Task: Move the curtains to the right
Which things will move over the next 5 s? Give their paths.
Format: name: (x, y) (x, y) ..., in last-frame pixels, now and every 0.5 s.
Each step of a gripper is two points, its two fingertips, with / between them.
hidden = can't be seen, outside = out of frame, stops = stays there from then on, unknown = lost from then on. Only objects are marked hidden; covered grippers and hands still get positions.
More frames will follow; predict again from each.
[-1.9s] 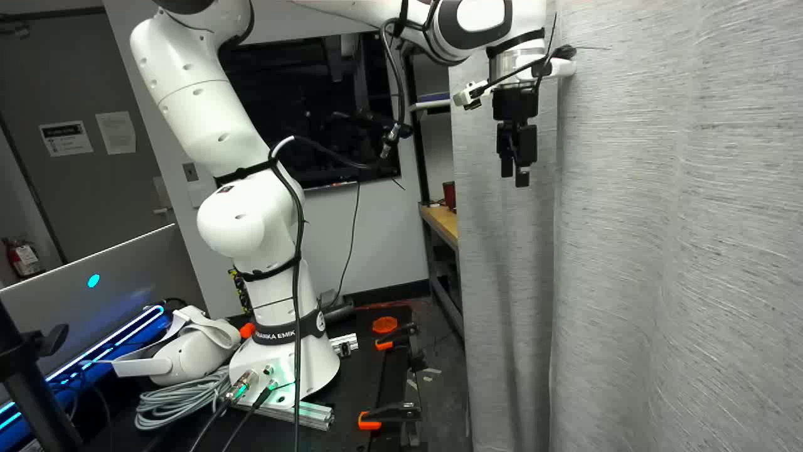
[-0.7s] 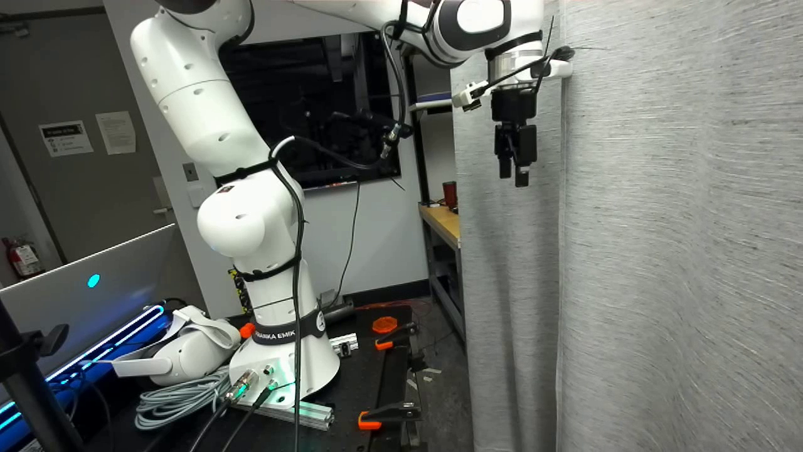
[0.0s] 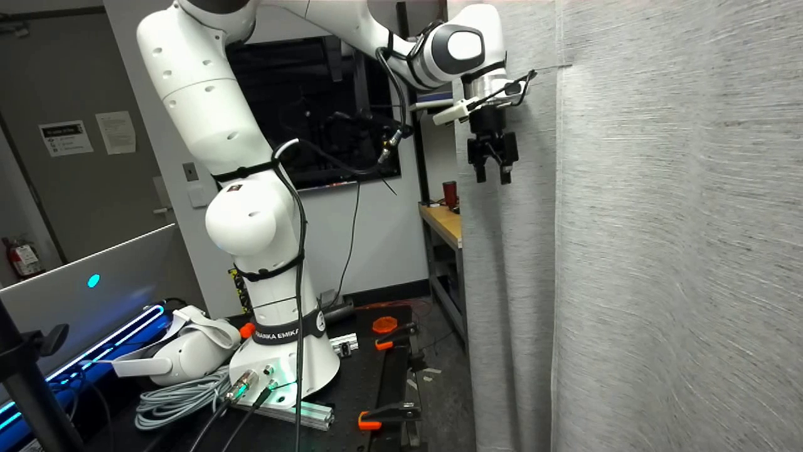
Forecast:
gripper: (506, 183)/(484, 182) (508, 168)/(484, 168) (501, 173)/(475, 173) (498, 175)/(472, 174) (491, 177)/(465, 175) (489, 177)/(460, 174) (498, 164)/(469, 162) (493, 164)/(465, 159) (484, 166)/(456, 159) (495, 151)/(468, 142) (499, 138)/(475, 132)

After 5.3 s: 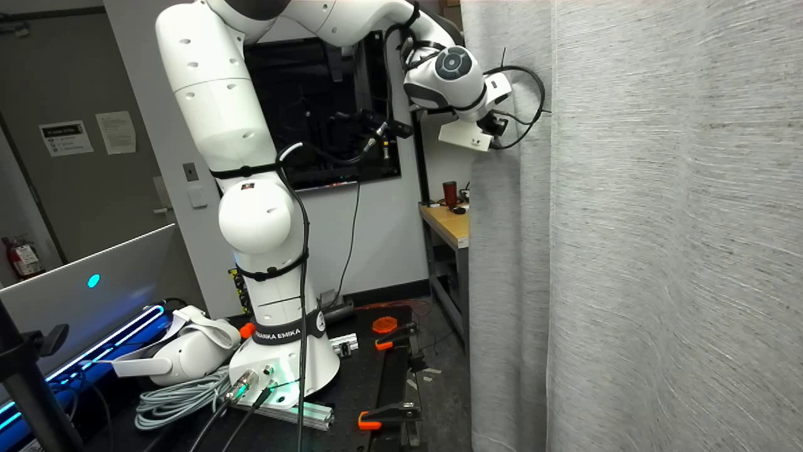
grey curtain: (636, 223) (639, 225) (642, 226) (660, 230) (691, 229) (726, 235) (749, 243) (743, 244) hidden hidden hidden
gripper: (495, 136)/(481, 133) (495, 137)/(495, 137) (520, 126)/(519, 126) (614, 107)/(614, 107) (744, 67)/(744, 67) outside outside outside outside outside outside

